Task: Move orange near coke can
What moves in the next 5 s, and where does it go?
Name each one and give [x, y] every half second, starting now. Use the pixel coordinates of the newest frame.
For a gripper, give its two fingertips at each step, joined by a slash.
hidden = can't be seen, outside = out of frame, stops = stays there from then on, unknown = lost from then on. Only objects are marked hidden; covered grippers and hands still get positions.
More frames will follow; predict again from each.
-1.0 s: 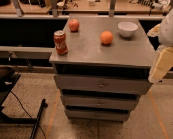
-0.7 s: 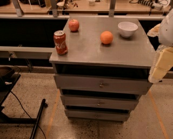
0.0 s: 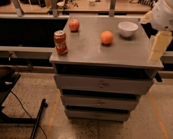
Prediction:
orange: [107, 37] [107, 37] [107, 37] [107, 37] [107, 37] [107, 37] [107, 37] [101, 33] [94, 28] [92, 28] [86, 29]
robot gripper: [152, 63]/[140, 22] [138, 48]/[123, 15] [124, 42]/[112, 13] [116, 42]/[107, 14] [114, 45]/[104, 20] [112, 46]/[104, 24] [108, 45]/[104, 30] [102, 40]/[98, 26] [95, 36]/[92, 21] [93, 36]/[89, 21] [87, 36]/[84, 21]

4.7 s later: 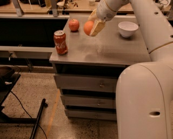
orange: [91, 28] [84, 29] [79, 31] [74, 35] [73, 40] [73, 44] [73, 46] stops
robot gripper: [92, 36]/[88, 21] [85, 36]/[82, 22] [80, 38]/[76, 24] [76, 42]/[72, 28] [74, 47]/[71, 32] [74, 52]/[71, 37] [73, 53]/[70, 38] [73, 54]/[70, 38] [74, 56]/[70, 35] [77, 58]/[71, 31] [81, 52]/[78, 22]

